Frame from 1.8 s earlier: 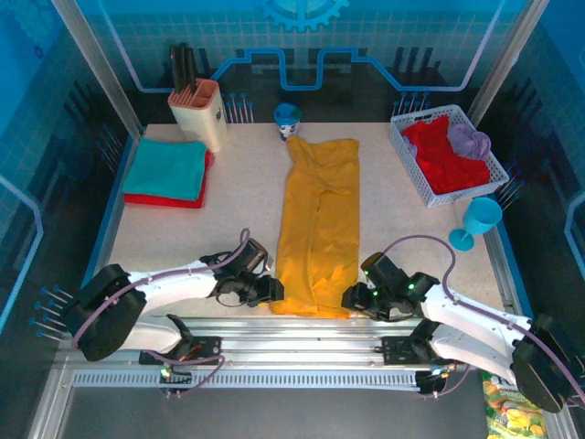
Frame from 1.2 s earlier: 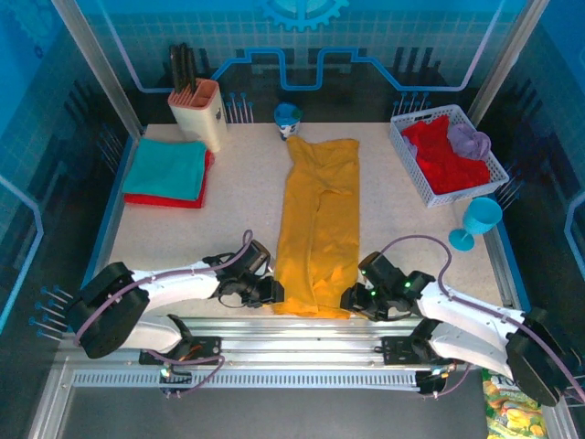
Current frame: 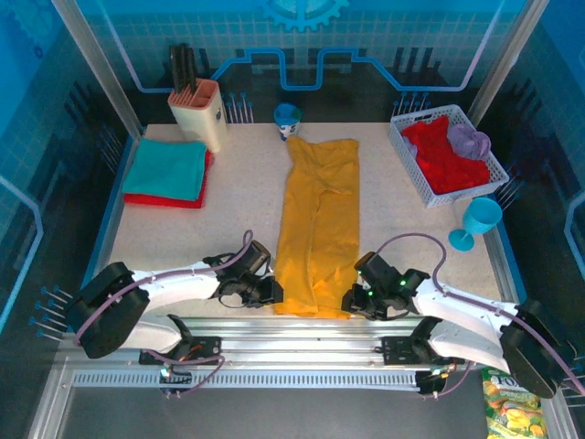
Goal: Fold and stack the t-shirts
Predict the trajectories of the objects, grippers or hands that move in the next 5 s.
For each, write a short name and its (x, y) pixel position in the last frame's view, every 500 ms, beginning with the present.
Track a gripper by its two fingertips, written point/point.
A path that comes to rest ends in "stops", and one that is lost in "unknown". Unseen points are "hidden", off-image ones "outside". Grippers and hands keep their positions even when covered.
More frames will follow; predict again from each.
mustard yellow t-shirt: (320, 229) (320, 229) (317, 230) (317, 224) (316, 214) (316, 205) (316, 202) (315, 201) (315, 201) (317, 198) (319, 190)
robot's left gripper: (277, 302)/(282, 301) (279, 302)/(280, 302) (275, 301)/(275, 301) (276, 304)/(276, 304) (283, 249)/(283, 248) (285, 212)/(285, 212) (286, 207)/(286, 207) (272, 196)/(288, 188) (290, 207)/(299, 201) stops
robot's right gripper: (344, 309)/(353, 312) (339, 306)/(340, 306) (344, 304)/(344, 305) (353, 305)/(354, 306) (347, 258)/(348, 258) (345, 215)/(346, 215) (344, 212)/(345, 212) (336, 194)/(358, 205) (298, 200)/(317, 211) (304, 196)/(323, 209) (319, 170)/(337, 182)

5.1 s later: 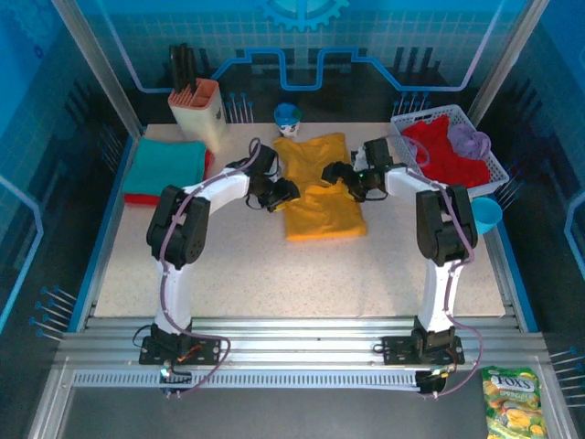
mustard yellow t-shirt: (320, 188) (320, 188) (320, 188) (320, 188) (319, 191) (316, 197) (309, 237) (303, 231) (301, 221) (300, 217) (300, 212)
robot's left gripper: (285, 206)/(297, 200) (275, 241)/(289, 234) (287, 241)/(298, 232) (291, 238)/(298, 231) (294, 232)/(295, 231) (286, 242)/(287, 242) (274, 283)/(275, 282) (264, 266)/(264, 266) (266, 216)/(266, 216) (271, 197)/(271, 197) (275, 187)/(277, 185)
robot's right gripper: (322, 179)/(341, 192) (355, 211)/(373, 222) (351, 225)/(366, 237) (352, 227)/(364, 237) (354, 230)/(355, 230) (351, 239)/(352, 239) (352, 279)/(353, 280) (344, 256)/(344, 256) (339, 214)/(340, 214) (334, 200)/(335, 200) (334, 195)/(334, 195)

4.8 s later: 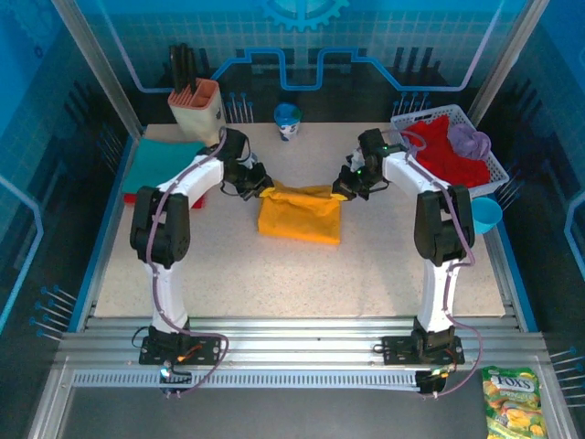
robot's left gripper: (272, 192)/(273, 191) (273, 184)/(285, 174) (261, 173)/(278, 157) (290, 184)/(299, 174) (291, 192)/(300, 182) (273, 189)/(281, 178) (285, 199)/(292, 186) (282, 220)/(290, 208) (264, 209)/(272, 196) (254, 189)/(271, 179) (257, 195)/(273, 189)
robot's right gripper: (332, 196)/(333, 197) (334, 186)/(340, 191) (325, 178)/(348, 193) (296, 192)/(314, 209) (296, 205)/(310, 221) (312, 202)/(326, 219) (305, 163)/(318, 181) (303, 170)/(314, 190) (312, 168)/(323, 187) (327, 159)/(340, 177) (341, 184)/(355, 203)

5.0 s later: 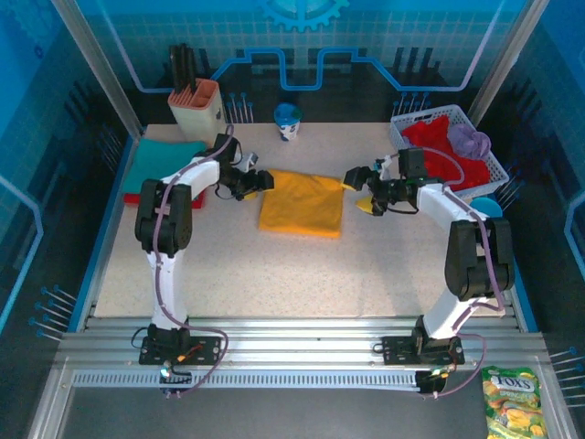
mustard yellow t-shirt: (302, 203) (302, 203) (308, 204) (300, 201) (274, 190) (230, 171) (207, 152) (186, 148) (178, 148) (176, 152) (168, 154)
robot's left gripper: (257, 195)/(273, 189) (265, 203)/(279, 197) (275, 209)/(286, 204) (280, 207)/(281, 207) (247, 184)/(248, 184) (218, 162)/(219, 162) (193, 142)/(194, 142) (170, 138)/(171, 138) (159, 137)/(160, 137) (148, 143)/(149, 143) (136, 147)/(137, 147)
robot's right gripper: (341, 185)/(355, 203) (342, 189)/(356, 208) (344, 189)/(357, 208) (349, 190)/(361, 209) (350, 196)/(362, 216) (351, 206)/(366, 224) (340, 220)/(358, 237) (332, 219)/(353, 235) (324, 217)/(346, 232) stops

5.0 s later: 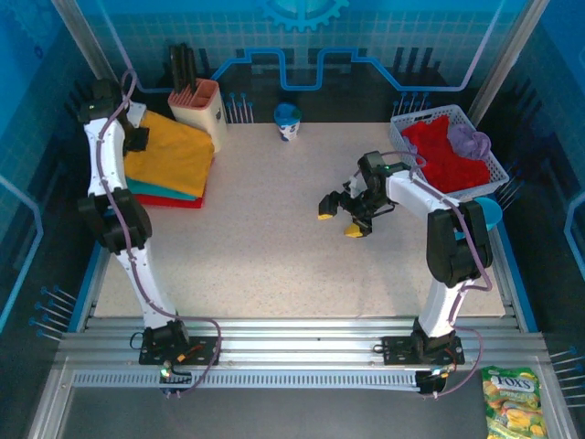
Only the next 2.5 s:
robot's left gripper: (136, 147)/(137, 147) (110, 149)/(143, 155) (131, 133)/(168, 134) (174, 183)/(206, 179) (187, 207)/(216, 204) (190, 209)/(219, 207)
robot's right gripper: (320, 219)/(344, 233) (319, 221)/(343, 234) (325, 212)/(350, 221) (350, 195)/(379, 195) (381, 212)/(413, 210) (380, 211)/(410, 208)

